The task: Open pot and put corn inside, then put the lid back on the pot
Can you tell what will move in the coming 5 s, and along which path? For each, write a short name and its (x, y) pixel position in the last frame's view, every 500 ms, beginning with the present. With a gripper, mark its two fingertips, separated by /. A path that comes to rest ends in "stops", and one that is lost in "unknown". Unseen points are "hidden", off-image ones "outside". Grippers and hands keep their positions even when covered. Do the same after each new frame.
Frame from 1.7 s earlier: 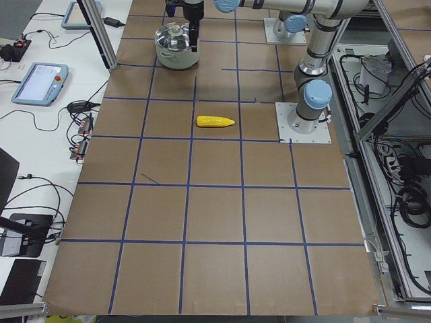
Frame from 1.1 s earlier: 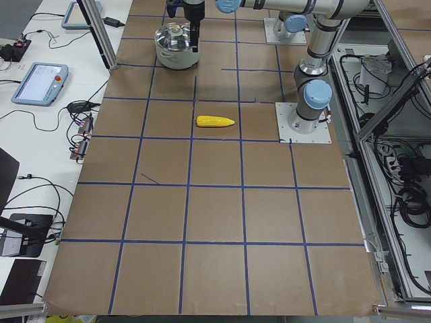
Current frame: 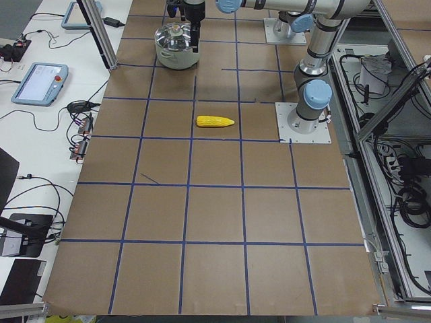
glass pot lid: (176, 35) (176, 35) (176, 35) (176, 33) (176, 31) (180, 22) (186, 12) (195, 7) (204, 2) (207, 0) (207, 0)
yellow corn cob: (215, 122) (215, 122) (215, 122) (215, 122) (215, 122) (215, 122) (215, 122) (215, 122) (215, 122) (212, 116) (208, 106)
robot's left gripper: (196, 53)/(197, 40) (196, 53)/(197, 40) (195, 53)/(197, 40) (195, 54)/(197, 40) (195, 54)/(197, 41) (194, 54)/(196, 41) (196, 75)/(198, 61) (199, 112)/(202, 97) (207, 126)/(209, 113) (209, 125)/(210, 117) (203, 109)/(203, 105)
robot's right gripper: (184, 22)/(182, 12) (179, 31)/(177, 21) (176, 36)/(175, 26) (176, 34)/(175, 27) (177, 32)/(176, 26) (180, 11)/(179, 6) outside outside stops

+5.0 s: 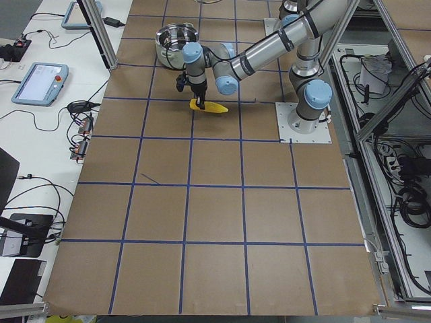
glass pot lid: (207, 0) hidden hidden hidden hidden hidden hidden (195, 7) (186, 16) (176, 28) (176, 31)
yellow corn cob: (208, 106) (193, 72) (178, 39) (176, 39) (175, 40) (175, 42) (175, 45) stops
robot's left gripper: (203, 109)/(203, 105) (188, 71)/(189, 68) (172, 41)/(173, 37) (168, 35)/(169, 32) (170, 41)/(171, 38) (169, 46)/(172, 37) (166, 43)/(169, 33) (165, 43)/(169, 32) (182, 55)/(186, 42) (195, 52)/(197, 39) (195, 54)/(197, 41)
robot's right gripper: outside outside outside outside outside outside outside (195, 4)/outside (179, 20)/(177, 14) (177, 26)/(175, 21) (178, 33)/(176, 28)

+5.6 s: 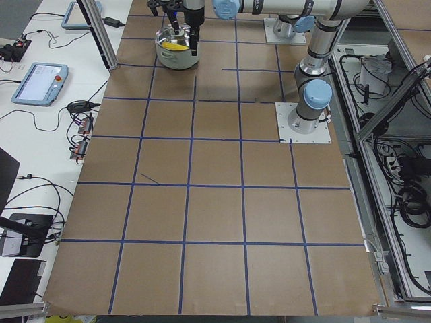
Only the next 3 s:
robot's right gripper: (178, 35)/(176, 30) (178, 34)/(175, 29) (177, 33)/(174, 28) (177, 33)/(174, 27) (174, 26)/(170, 16) (187, 1)/outside outside

